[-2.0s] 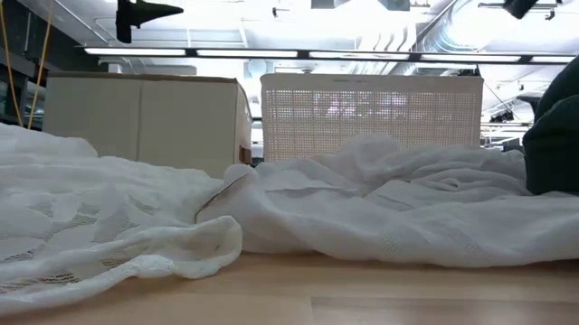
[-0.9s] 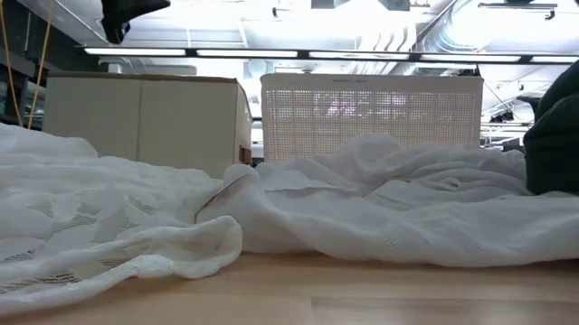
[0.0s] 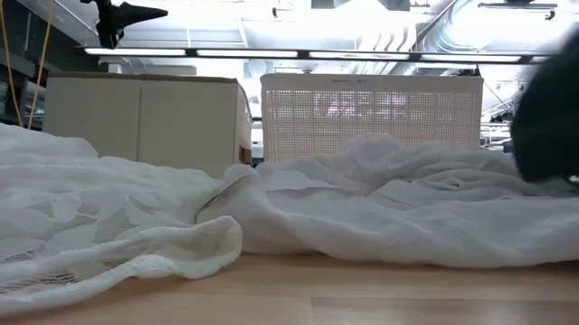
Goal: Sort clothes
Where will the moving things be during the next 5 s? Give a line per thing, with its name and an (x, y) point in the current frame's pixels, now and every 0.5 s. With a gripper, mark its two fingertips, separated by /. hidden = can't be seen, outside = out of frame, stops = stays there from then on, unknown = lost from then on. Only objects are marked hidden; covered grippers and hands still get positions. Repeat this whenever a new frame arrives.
dark green garment: (550, 116) (443, 34) (181, 29) (190, 36) (199, 43) (198, 48) (194, 52) (202, 59) hidden hidden hidden
robot's left gripper: (167, 13)/outside outside outside outside outside outside outside outside (196, 40)/(213, 29) (151, 129)/(162, 135) (141, 176)/(151, 181)
robot's right gripper: outside outside outside outside outside/(194, 22) outside/(205, 16) (204, 14)/(216, 36) (228, 21)/(237, 38) (247, 43)/(255, 54) outside outside

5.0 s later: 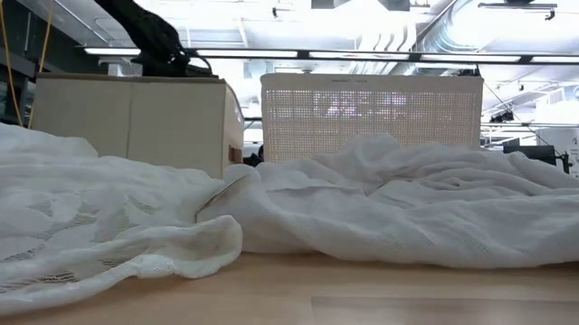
white sheer garment: (398, 206) (398, 206) (398, 206) (398, 205) (398, 204) (367, 97) (363, 50) (372, 89) (353, 108) hidden hidden
robot's left gripper: (141, 176)/(151, 181) (189, 89)/(199, 86) outside outside outside outside outside outside outside outside outside
robot's right gripper: outside outside (398, 21)/(373, 49) (428, 187)/(430, 188) (443, 227)/(442, 225) outside outside outside (342, 35)/(342, 35) (360, 52)/(366, 58) (358, 1)/(368, 20)

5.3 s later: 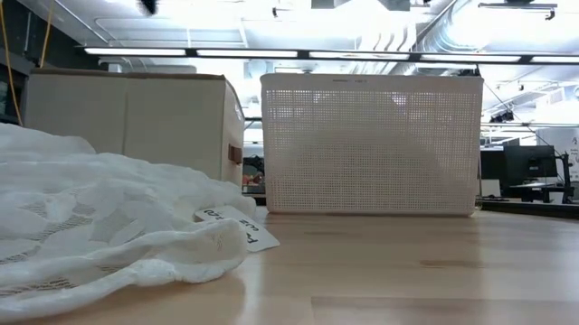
white lace garment: (105, 222) (103, 214) (101, 205) (163, 149) (269, 70) (297, 65) (325, 76) (355, 97) (385, 117) hidden hidden
white garment with paper tag: (131, 224) (131, 224) (131, 224) (140, 224) (152, 223) stops
beige fabric box: (132, 141) (132, 141) (132, 141) (132, 141) (133, 141) (135, 142) (139, 142) (146, 143) (152, 144) stops
robot's left gripper: (153, 9)/outside (59, 104)/(12, 83) (33, 156)/(24, 150) outside outside outside outside (381, 28)/(382, 26) (338, 22)/(342, 13) outside (154, 157)/(140, 153)

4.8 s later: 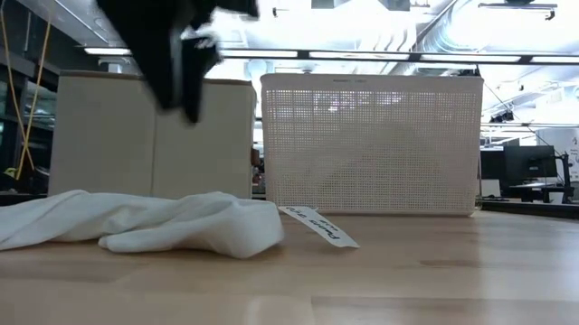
white garment with paper tag: (152, 223) (152, 223) (145, 218) (261, 134) (353, 77) hidden hidden hidden hidden hidden hidden
robot's left gripper: (196, 116)/(174, 104) (149, 194)/(143, 186) (136, 225)/(134, 229) (328, 32)/(329, 32) (337, 44)/(340, 43) (334, 29)/(347, 15) outside (190, 17)/(190, 16) (159, 42)/(159, 42) stops
robot's right gripper: outside outside outside outside outside outside outside outside outside outside (468, 15)/(468, 15)

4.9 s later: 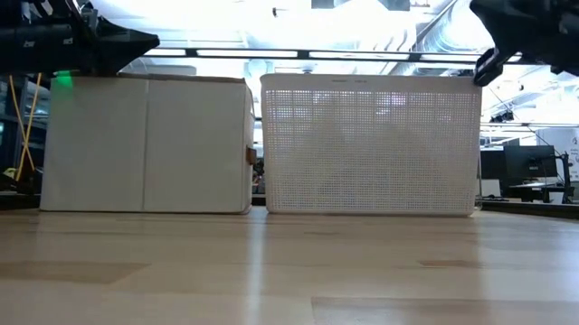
robot's right gripper: (466, 9)/(466, 9) (460, 62)/(460, 62) (463, 92)/(463, 92) stops

